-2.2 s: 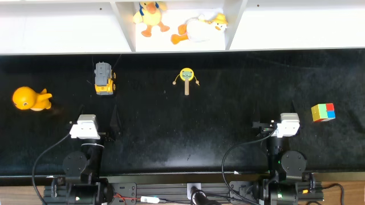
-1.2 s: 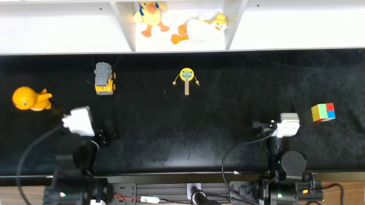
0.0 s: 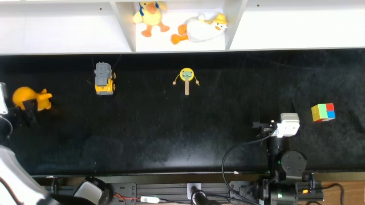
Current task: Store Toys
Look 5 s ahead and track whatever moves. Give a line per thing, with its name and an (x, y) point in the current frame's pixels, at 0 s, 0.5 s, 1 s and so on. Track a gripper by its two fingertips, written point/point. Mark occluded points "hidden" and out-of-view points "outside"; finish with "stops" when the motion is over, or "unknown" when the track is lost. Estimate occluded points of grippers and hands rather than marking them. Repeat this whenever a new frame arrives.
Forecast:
orange dinosaur toy: (31, 99) (32, 99) (35, 99) (34, 82) (30, 54) (29, 37) (31, 35) stops
robot's left gripper: (1, 107)/(34, 101) (12, 100)/(38, 96) (27, 98)/(32, 97) (25, 80)/(29, 80) (20, 50)/(24, 49) (18, 34)/(23, 33) (24, 37)/(29, 35) (24, 34)/(30, 31) (23, 31)/(30, 29) (19, 32)/(36, 26) (16, 35)/(43, 25)

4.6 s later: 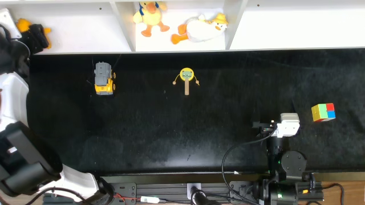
yellow and grey toy truck: (104, 79) (104, 79) (104, 79) (104, 79) (104, 79) (104, 79) (103, 81) (98, 79) (99, 55) (101, 31) (101, 27)
robot's left gripper: (17, 34)/(41, 26) (16, 35)/(43, 25) (21, 59)/(48, 48) (83, 87)/(109, 83) (90, 84)/(116, 82) (94, 85)/(112, 84) (96, 84)/(109, 83) (89, 88)/(104, 87) (90, 62)/(105, 63) (91, 37)/(106, 37) (85, 38)/(113, 38)

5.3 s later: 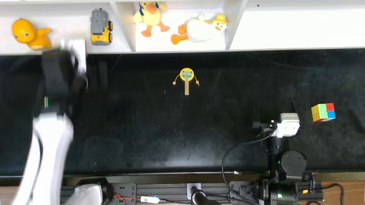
robot's left gripper: (73, 68)/(104, 67) (74, 103)/(106, 101) (76, 107)/(107, 105) stops
robot's right gripper: (259, 102)/(291, 102) (259, 102)/(291, 102) (259, 102)/(291, 102) (259, 102)/(292, 102) (242, 112)/(272, 107) (187, 96)/(215, 92) (178, 89)/(203, 89) (179, 90)/(203, 91) (189, 91)/(192, 91) (218, 107)/(221, 108) (264, 99)/(267, 99)

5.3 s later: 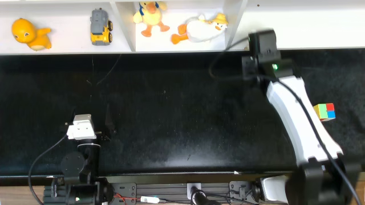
multicoloured puzzle cube: (323, 112) (323, 112) (323, 112) (323, 112) hidden (323, 112) (322, 109) (320, 103) (318, 98) (316, 70) (314, 42)
robot's right gripper: (259, 62)/(262, 62) (255, 39)/(258, 38) (246, 47)/(276, 42) (263, 125)/(295, 120) (261, 121)/(294, 116) (320, 115)/(353, 121) (317, 114)/(348, 116) (316, 111)/(333, 111) (312, 95)/(328, 96) (331, 42)/(349, 46) (310, 25)/(326, 28)

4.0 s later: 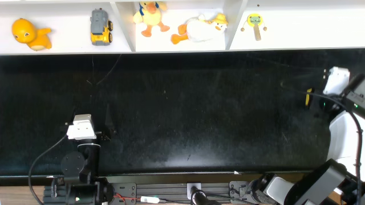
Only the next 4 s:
multicoloured puzzle cube: (318, 98) (316, 70) (314, 42) (314, 31) stops
robot's right gripper: (312, 95)/(328, 96) (331, 42)/(349, 46) (310, 25)/(326, 28) (308, 32)/(337, 39) (281, 98)/(309, 104) (247, 101)/(278, 96) (254, 103)/(287, 100) stops

